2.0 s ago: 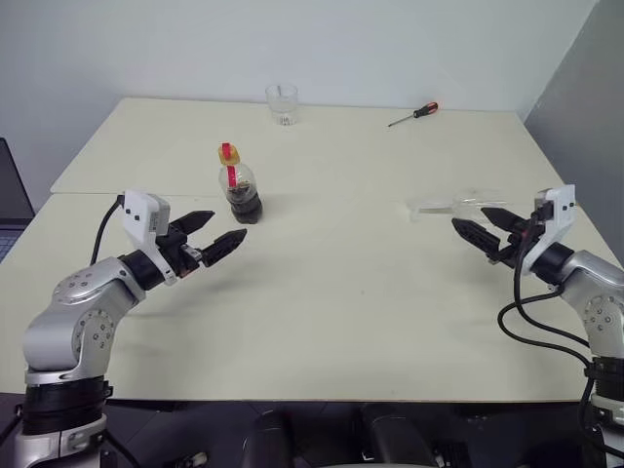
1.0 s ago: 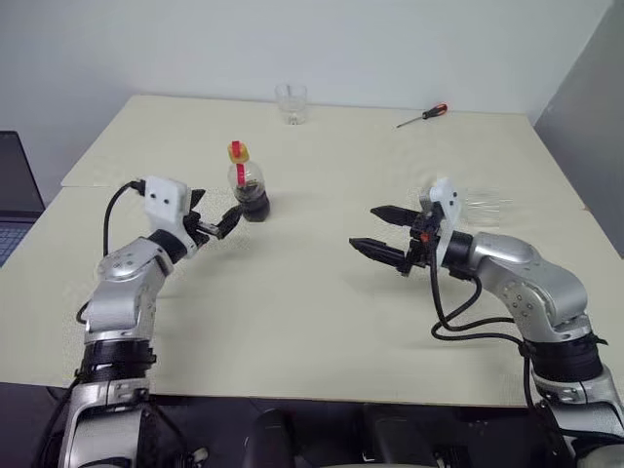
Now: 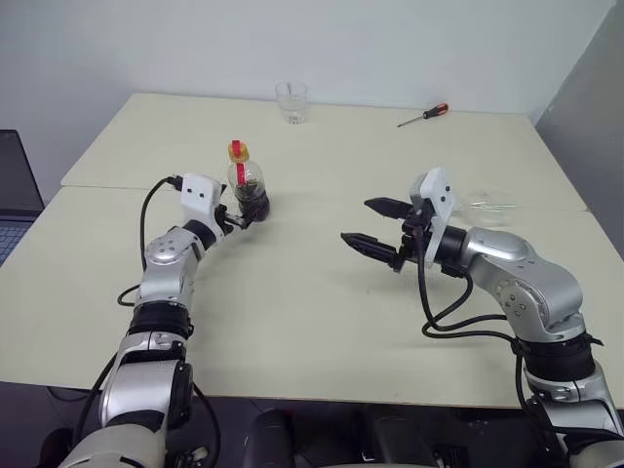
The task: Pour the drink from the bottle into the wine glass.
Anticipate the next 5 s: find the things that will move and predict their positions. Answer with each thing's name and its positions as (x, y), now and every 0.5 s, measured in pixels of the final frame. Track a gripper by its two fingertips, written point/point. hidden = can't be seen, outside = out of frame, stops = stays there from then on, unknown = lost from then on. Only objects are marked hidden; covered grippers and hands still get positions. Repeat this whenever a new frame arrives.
plastic bottle of dark drink: (250, 188) (252, 186) (254, 186) (261, 184) (265, 186) (287, 202) (333, 226) (346, 236) (349, 237) (355, 236) (355, 237)
yellow bottle cap with red tape: (238, 151) (240, 149) (245, 150) (254, 151) (259, 152) (269, 172) (331, 190) (350, 200) (354, 202) stops
left gripper: (226, 185)/(262, 202) (240, 182)/(275, 198) (246, 175)/(281, 187) (253, 170)/(288, 178) (255, 171)/(284, 176) (275, 182)/(305, 188) (327, 212)/(353, 226) (343, 222)/(367, 236) (346, 221)/(370, 236) (360, 220)/(379, 233) (367, 222)/(380, 236)
right gripper: (340, 234)/(364, 202) (337, 236)/(361, 203) (342, 237)/(368, 204) (351, 241)/(377, 208) (356, 238)/(383, 205) (338, 210)/(370, 176) (334, 206)/(372, 181) (335, 203)/(369, 185) (340, 202)/(365, 190) (365, 192)/(390, 178) (369, 201)/(397, 190)

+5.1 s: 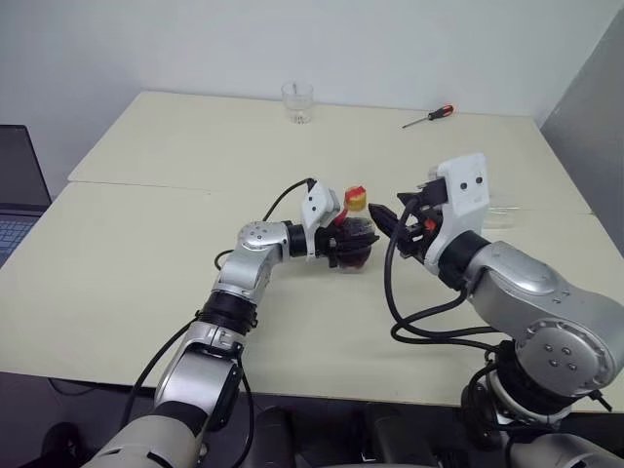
plastic bottle of dark drink: (355, 237) (361, 239) (364, 242) (364, 241) (366, 244) (363, 248) (364, 247) (367, 249) (372, 249) stops
yellow bottle cap with red tape: (355, 198) (365, 202) (371, 205) (371, 203) (372, 207) (367, 211) (366, 208) (369, 209) (375, 210) stops
left gripper: (368, 222)/(379, 237) (372, 226)/(385, 241) (377, 228)/(389, 244) (378, 229)/(391, 245) (379, 233)/(392, 249) (375, 236)/(388, 252) (377, 235)/(389, 249) (380, 236)/(392, 252) (385, 236)/(397, 252) stops
right gripper: (369, 204)/(397, 194) (362, 206)/(387, 197) (359, 205)/(381, 198) (360, 205)/(376, 194) (366, 212)/(374, 193) (369, 222)/(369, 192) (382, 214)/(389, 169) (388, 190)/(419, 151) (379, 182)/(426, 160) (372, 193)/(420, 179) (363, 212)/(406, 201)

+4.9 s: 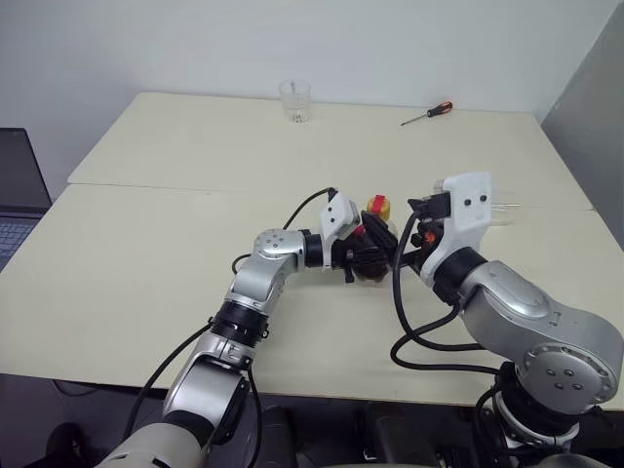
plastic bottle of dark drink: (374, 247) (373, 245) (366, 242) (359, 241) (365, 248) (368, 249) (368, 249) (371, 249) (373, 251) (375, 252) (366, 245)
yellow bottle cap with red tape: (378, 208) (377, 205) (370, 202) (363, 202) (369, 210) (372, 212) (373, 212) (377, 212) (380, 214) (384, 216) (375, 210)
left gripper: (387, 235)/(400, 251) (385, 233)/(397, 248) (378, 229)/(390, 244) (371, 229)/(383, 243) (376, 235)/(388, 251) (379, 236)/(392, 251) (380, 236)/(392, 251) (382, 237)/(395, 253) (384, 238)/(396, 254) (385, 239)/(397, 255) (375, 232)/(387, 247)
right gripper: (362, 212)/(408, 201) (366, 211)/(394, 202) (364, 208)/(382, 200) (360, 214)/(370, 203) (361, 236)/(369, 222) (382, 237)/(397, 212) (362, 207)/(399, 192) (349, 207)/(386, 197) (361, 210)/(385, 199) (371, 212)/(382, 200) (368, 211)/(367, 195)

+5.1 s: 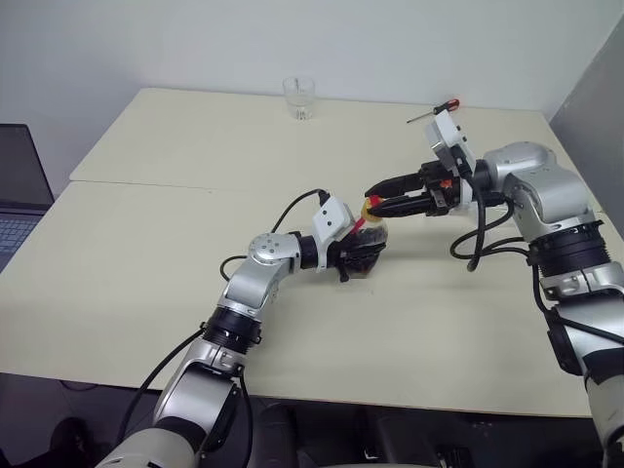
plastic bottle of dark drink: (365, 244) (371, 236) (374, 238) (375, 240) (376, 241) (376, 241) (376, 241) (376, 241) (377, 240) (378, 239) (365, 244)
yellow bottle cap with red tape: (373, 209) (379, 197) (383, 199) (384, 203) (385, 205) (386, 204) (387, 203) (387, 203) (387, 202) (388, 201) (373, 211)
left gripper: (373, 231)/(386, 246) (380, 222)/(393, 235) (384, 224)/(397, 238) (385, 227)/(398, 242) (386, 229)/(399, 245) (386, 229)/(399, 245) (386, 229)/(399, 245) (386, 229)/(399, 245) (386, 228)/(399, 243) (387, 226)/(400, 241) (372, 232)/(385, 246)
right gripper: (368, 211)/(365, 194) (372, 220)/(369, 186) (393, 170)/(418, 132) (366, 190)/(408, 167) (369, 197)/(415, 181) (362, 204)/(405, 190) (362, 203)/(402, 192) (363, 203)/(400, 194) (366, 203)/(395, 191) (373, 204)/(388, 188) (364, 217)/(366, 198)

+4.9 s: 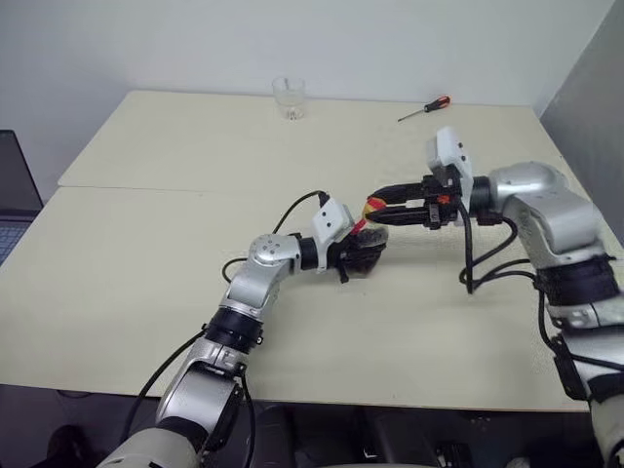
plastic bottle of dark drink: (366, 243) (361, 249) (380, 241) (383, 243) (384, 241) stops
yellow bottle cap with red tape: (374, 210) (369, 214) (389, 206) (392, 206) (393, 205) stops
left gripper: (373, 231)/(386, 246) (369, 235)/(381, 250) (390, 228)/(403, 243) (393, 229)/(406, 245) (394, 228)/(407, 244) (394, 228)/(406, 244) (392, 228)/(405, 243) stops
right gripper: (365, 216)/(368, 197) (362, 221)/(360, 203) (387, 230)/(384, 189) (416, 238)/(430, 197) (399, 202)/(440, 180) (370, 197)/(415, 182) (366, 190)/(411, 178) (366, 184)/(410, 177) (367, 184)/(411, 177) (371, 184)/(413, 176) (384, 190)/(427, 181)

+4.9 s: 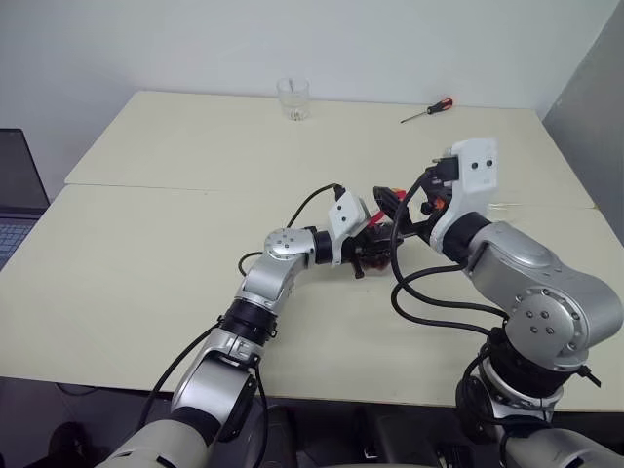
plastic bottle of dark drink: (382, 238) (374, 237) (375, 237) (375, 237) (375, 236) (375, 236) (375, 236) (375, 236) (375, 236) (356, 227) (273, 196)
yellow bottle cap with red tape: (394, 200) (386, 200) (386, 200) (387, 199) (387, 198) (386, 196) (388, 198) (390, 220) (394, 236) (421, 243) (427, 243)
left gripper: (392, 225)/(404, 240) (382, 224)/(395, 239) (383, 225)/(395, 240) (383, 224)/(396, 239) (383, 223)/(395, 238) (383, 223)/(395, 238) (383, 223)/(395, 238) (383, 223)/(395, 238) (383, 223)/(396, 238) (361, 215)/(376, 229) (263, 182)/(288, 190)
right gripper: (374, 187)/(417, 177) (422, 201)/(467, 195) (398, 207)/(439, 194) (368, 197)/(408, 186) (363, 182)/(403, 178) (362, 176)/(401, 173) (363, 185)/(402, 181) (368, 188)/(398, 183) (387, 183)/(406, 180) (450, 136)/(479, 137) (380, 247)/(408, 223)

